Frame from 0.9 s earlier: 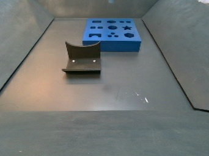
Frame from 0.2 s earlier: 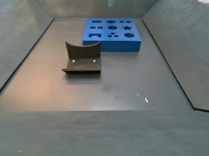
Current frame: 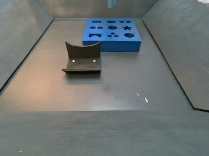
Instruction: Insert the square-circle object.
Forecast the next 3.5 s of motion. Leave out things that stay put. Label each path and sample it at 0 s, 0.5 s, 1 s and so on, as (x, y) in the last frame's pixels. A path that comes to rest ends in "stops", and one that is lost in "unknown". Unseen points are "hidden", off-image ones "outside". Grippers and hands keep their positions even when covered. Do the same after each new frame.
light blue square-circle peg: (111, 4) (112, 3) (111, 3) (113, 4) (118, 6) (125, 8) stops

